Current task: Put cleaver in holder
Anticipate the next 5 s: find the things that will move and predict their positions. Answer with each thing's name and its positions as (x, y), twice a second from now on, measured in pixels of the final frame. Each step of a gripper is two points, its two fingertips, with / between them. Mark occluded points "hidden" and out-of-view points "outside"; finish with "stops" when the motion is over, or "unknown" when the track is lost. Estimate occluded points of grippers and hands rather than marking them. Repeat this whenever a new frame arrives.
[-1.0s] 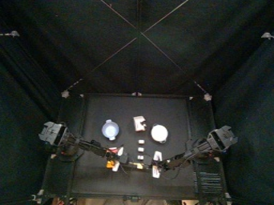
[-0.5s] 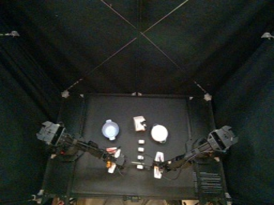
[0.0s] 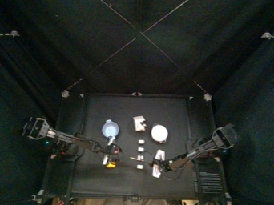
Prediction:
toy cleaver: (139, 160) (140, 154) (141, 139) (141, 131) (141, 129) (141, 128) (141, 128) stops
robot's left gripper: (124, 153)/(121, 162) (123, 141)/(121, 151) (125, 122)/(127, 130) (134, 117)/(135, 119) (134, 117)/(135, 119) (135, 118)/(136, 120) (135, 119)/(136, 121) (135, 119)/(136, 121) (136, 119)/(136, 121) (137, 122)/(137, 124) (135, 124)/(136, 126)
robot's right gripper: (149, 164)/(149, 163) (146, 158)/(147, 157) (146, 143)/(147, 142) (144, 135)/(145, 135) (145, 134)/(146, 134) (144, 132)/(145, 132) (144, 132)/(145, 131) (144, 132)/(145, 132) (145, 132)/(146, 132) (146, 131)/(147, 131) (147, 130)/(149, 130)

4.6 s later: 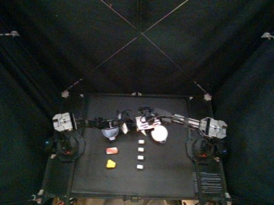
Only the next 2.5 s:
robot's left gripper: (137, 123)/(137, 125) (134, 123)/(135, 125) (135, 115)/(136, 117) (138, 115)/(139, 117) (137, 116)/(138, 118) (136, 116)/(137, 118)
robot's right gripper: (146, 131)/(147, 131) (148, 130)/(149, 130) (148, 128)/(149, 128) (146, 127)/(147, 127) (141, 125)/(144, 124) (139, 125)/(147, 122)

